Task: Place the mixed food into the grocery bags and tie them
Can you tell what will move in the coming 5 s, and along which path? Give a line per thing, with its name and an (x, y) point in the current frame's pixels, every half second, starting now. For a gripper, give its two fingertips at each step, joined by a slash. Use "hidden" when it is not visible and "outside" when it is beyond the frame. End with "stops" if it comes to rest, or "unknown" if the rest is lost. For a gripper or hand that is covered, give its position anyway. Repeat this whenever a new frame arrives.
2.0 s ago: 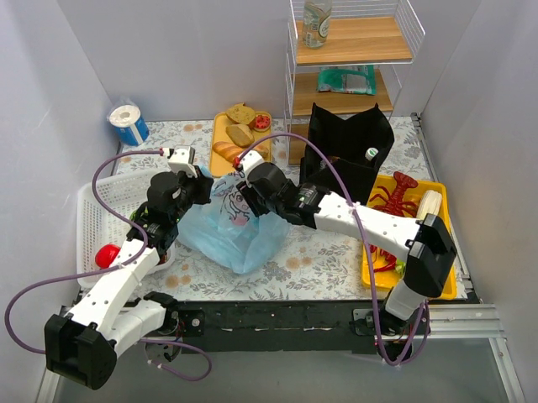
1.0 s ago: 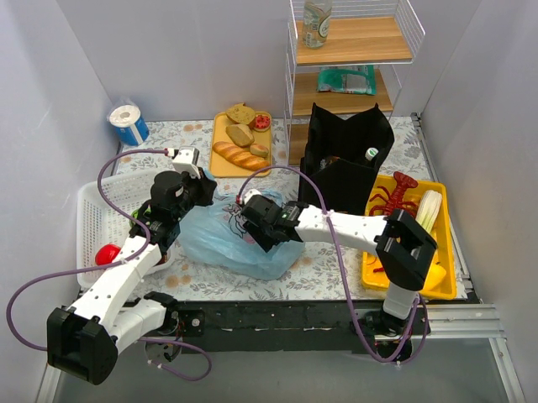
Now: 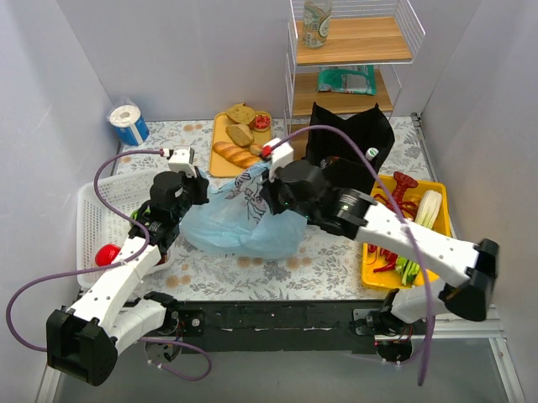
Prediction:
light blue plastic bag: (244, 217) (255, 215) (254, 215) (260, 208) (280, 191) (271, 199) (250, 211) (248, 215) stops
celery bunch: (419, 235) (419, 235) (419, 235) (419, 235) (419, 235) (419, 235) (419, 235) (419, 235) (419, 235) (426, 226) (443, 204)
red toy lobster: (392, 215) (392, 215) (392, 215) (392, 215) (392, 215) (392, 215) (392, 215) (392, 215) (392, 215) (406, 206) (442, 183)
robot's left gripper: (206, 180)/(207, 180) (190, 179)/(192, 179) (198, 180)/(200, 180) (211, 188)/(212, 189) (229, 202)/(231, 203) (210, 180)/(211, 180) (197, 170)/(199, 170) (195, 171)/(197, 171) (197, 171)/(198, 171) stops
robot's right gripper: (261, 192)/(261, 192) (324, 173)/(324, 173) (314, 171)/(314, 171) (265, 152)/(265, 152) (324, 108)/(324, 108) (320, 138)/(320, 138) (326, 181)/(350, 173) (389, 182)/(416, 189) (416, 198)/(442, 213) (412, 219)/(430, 229) (444, 190)/(454, 195)

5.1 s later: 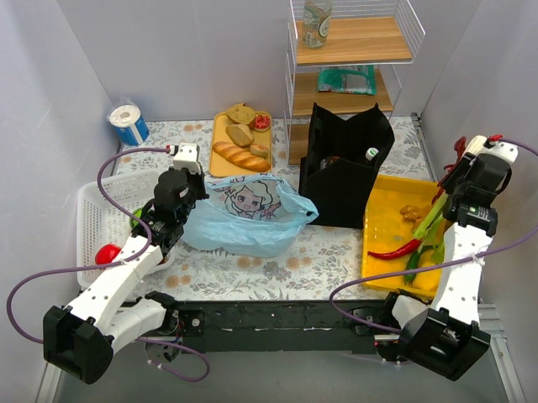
light blue plastic bag: (247, 216) (247, 216) (247, 216) (247, 216) (247, 216) (247, 217) (245, 219) (244, 221) (247, 225) (250, 229) (253, 233)
celery bunch: (446, 200) (422, 218) (421, 223) (438, 193) (350, 131) (254, 158) (243, 174) (258, 212) (261, 215) (260, 215) (263, 220)
red toy lobster: (449, 179) (406, 211) (396, 214) stops
robot's left gripper: (201, 172)/(202, 172) (202, 172)/(204, 172) (202, 172)/(204, 172) (203, 172)/(204, 172) (205, 171)/(206, 172) (205, 172)/(207, 172) (205, 172)/(207, 172) (203, 171)/(205, 171) (214, 177)/(216, 178) (220, 178)/(222, 179) (210, 176)/(211, 177)
robot's right gripper: (452, 175)/(463, 181) (422, 199)/(431, 204) (418, 205)/(433, 213) (447, 168)/(455, 172) (334, 118)/(341, 114) (233, 150)/(239, 141) (227, 173)/(232, 165) (246, 206)/(249, 199) (253, 210)/(256, 203) (255, 217)/(259, 208) (261, 212)/(277, 191)

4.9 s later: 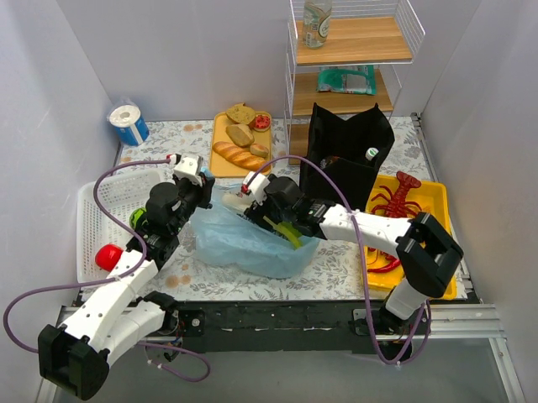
light blue plastic bag: (251, 233) (260, 233) (271, 227) stops
celery bunch: (262, 219) (267, 222) (278, 221) (280, 221) (281, 222) (282, 222) stops
small green watermelon: (143, 220) (143, 220) hidden (143, 220) (147, 218) (186, 179) (259, 199) (282, 224) (281, 232) stops
robot's left gripper: (212, 177)/(213, 177) (200, 175)/(223, 179) (159, 195)/(190, 183) (121, 217)/(145, 195) (135, 226)/(152, 209) (165, 182)/(185, 174) (257, 201)/(276, 203) (263, 210)/(289, 212) (212, 174)/(242, 174) (205, 146)/(226, 140) (217, 155)/(234, 149)
robot's right gripper: (258, 217)/(273, 195) (272, 208)/(291, 193) (268, 208)/(288, 194) (267, 208)/(287, 194) (265, 207)/(285, 192) (265, 206)/(285, 192) (273, 201)/(295, 188) (274, 203)/(295, 190) (268, 198)/(289, 186) (267, 206)/(288, 195) (263, 208)/(284, 197)

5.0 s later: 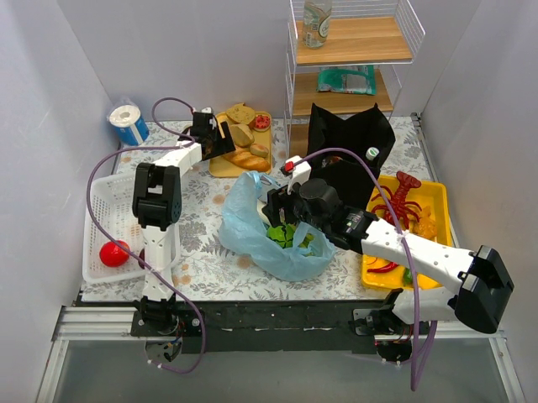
small green watermelon: (281, 233) (281, 233) (281, 233) (281, 233) (281, 233) (281, 233) (281, 233) (281, 233) (281, 233) hidden (300, 230)
baguette: (240, 157) (242, 155) (237, 141) (237, 147) (247, 170) (269, 177) (303, 166) (292, 179) (276, 195) (276, 209) (303, 197)
robot's left gripper: (217, 155)/(234, 149) (229, 150)/(234, 148) (225, 144)/(227, 143) (217, 125)/(219, 124) (237, 157)/(239, 158) (226, 163)/(251, 173) (249, 189)/(271, 196) (257, 189)/(268, 192) (250, 188)/(252, 188) (243, 197)/(244, 197) (243, 177)/(245, 178)
robot's right gripper: (263, 208)/(284, 197) (262, 209)/(283, 197) (263, 207)/(284, 196) (253, 182)/(276, 167) (243, 184)/(265, 167) (279, 178)/(279, 177) (304, 169)/(304, 169) (294, 181)/(294, 180) (275, 207)/(275, 206) (273, 215)/(273, 215) (305, 203)/(305, 203)

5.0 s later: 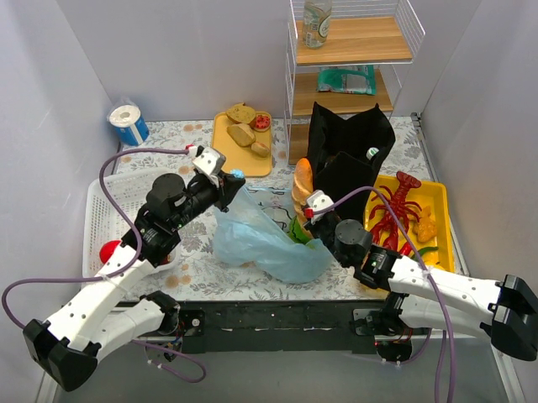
light blue plastic bag: (271, 235) (269, 236) (272, 239) (269, 243) (270, 249) (270, 249) (270, 249) (269, 247) (266, 231) (264, 217) (275, 218)
celery bunch: (282, 236) hidden hidden hidden (277, 249) (277, 249) (277, 249) (277, 249) hidden hidden hidden
small green watermelon: (300, 230) (296, 233) (303, 232) (299, 237) (295, 242) (296, 240) (296, 240) (296, 240) hidden hidden hidden
baguette: (303, 197) (289, 200) (268, 210) (265, 222) hidden hidden hidden hidden hidden hidden hidden
robot's left gripper: (243, 177)/(245, 178) (253, 177)/(255, 178) (254, 185)/(255, 186) (252, 181)/(253, 182) (250, 186)/(251, 187) (247, 185)/(248, 186) (246, 184)/(247, 185) (246, 183)/(248, 185) (220, 153)/(221, 154) (198, 140)/(200, 140) (214, 148)/(215, 149)
robot's right gripper: (305, 203)/(305, 203) (291, 207)/(291, 207) (269, 217)/(269, 217) (270, 243)/(271, 242) (260, 225)/(273, 206) (295, 251)/(307, 245) (292, 256)/(308, 252) (281, 247)/(294, 242) (293, 191)/(293, 191) (339, 181)/(339, 181) (346, 183)/(349, 183)

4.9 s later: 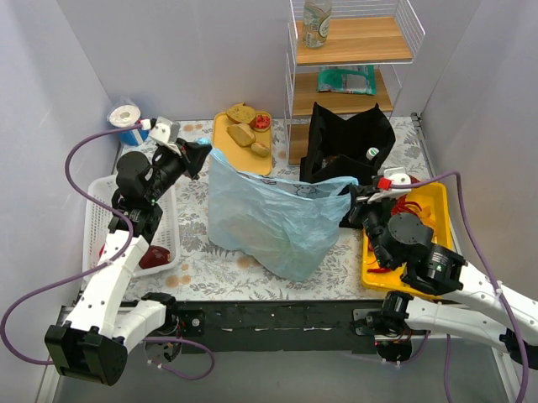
light blue plastic bag: (275, 217) (274, 222) (276, 220) (276, 220) (276, 220) (276, 220) (279, 225) (282, 231) (283, 234) (285, 235) (287, 236)
robot's left gripper: (209, 144)/(210, 145) (222, 158)/(232, 167) (189, 112)/(221, 121) (176, 131)/(193, 133) (187, 136)/(200, 148) (190, 139)/(201, 154) (214, 148)/(220, 172) (248, 156)/(249, 184) (265, 165)/(266, 189) (280, 193)/(280, 206) (278, 204)/(278, 207)
robot's right gripper: (351, 183)/(351, 183) (312, 178)/(341, 163) (269, 140)/(296, 117) (233, 161)/(241, 132) (221, 153)/(223, 123) (222, 143)/(222, 140) (234, 150)/(234, 150) (236, 168)/(236, 168) (237, 167)/(237, 167) (240, 169)/(240, 169) (243, 165)/(243, 165)

